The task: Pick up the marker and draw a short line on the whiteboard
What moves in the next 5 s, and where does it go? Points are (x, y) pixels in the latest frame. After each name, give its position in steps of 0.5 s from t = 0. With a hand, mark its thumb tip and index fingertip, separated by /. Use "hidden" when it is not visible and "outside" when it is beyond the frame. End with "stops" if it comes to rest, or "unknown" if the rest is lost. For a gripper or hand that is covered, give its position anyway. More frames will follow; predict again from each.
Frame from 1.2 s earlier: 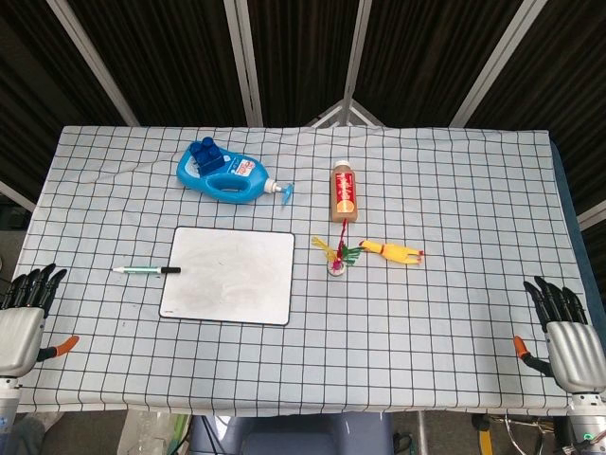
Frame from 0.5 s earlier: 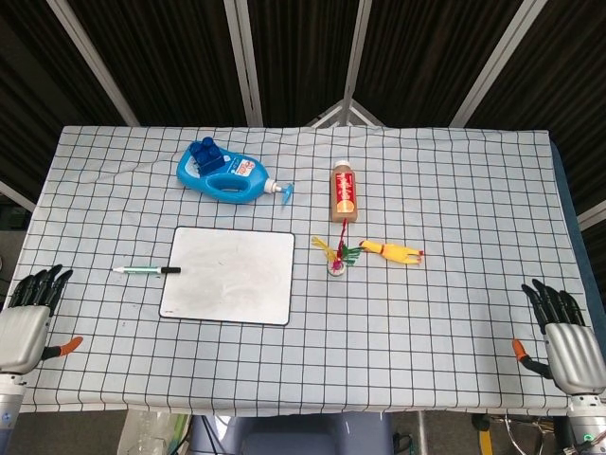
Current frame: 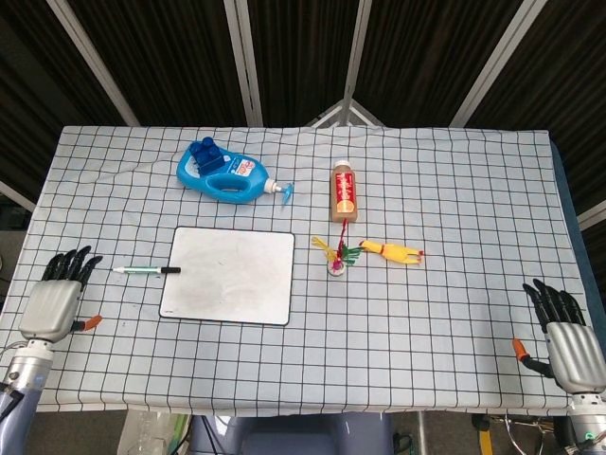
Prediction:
teal marker with black cap: (147, 270) (147, 270) (147, 270) (148, 270) (150, 269) (161, 261) (199, 241) (250, 247) (259, 254) (259, 257) (254, 258)
left robot hand: (100, 318)/(101, 257) (123, 286)/(125, 266) (139, 274)/(143, 255) (148, 275)/(151, 260) (152, 276)/(154, 265) (163, 266)/(165, 257) (200, 247)/(200, 237) (251, 252)/(251, 243) (261, 259)/(260, 249) (260, 263)/(260, 253) (255, 263)/(255, 253)
right robot hand: (516, 340)/(525, 284) (518, 340)/(527, 285) (520, 340)/(530, 285) (521, 341)/(531, 286) (522, 341)/(532, 286) (522, 341)/(533, 285) stops

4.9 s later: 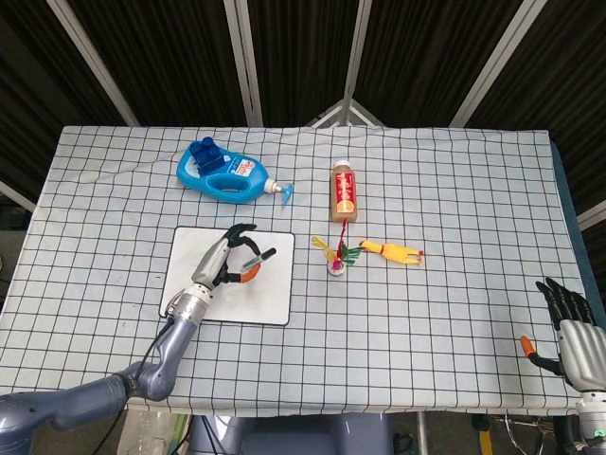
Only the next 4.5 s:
teal marker with black cap: (258, 260) (239, 250) (244, 248) (249, 255) (250, 257) (246, 257) (242, 260) (223, 263) (188, 264) (164, 271)
left robot hand: (259, 264)/(259, 255) (239, 256)/(240, 246) (246, 253)/(245, 244) (250, 260)/(250, 250) (251, 262)/(251, 253) (248, 262)/(247, 252) (243, 266)/(242, 256) (225, 268)/(224, 258) (188, 270)/(189, 260) (164, 277)/(165, 267)

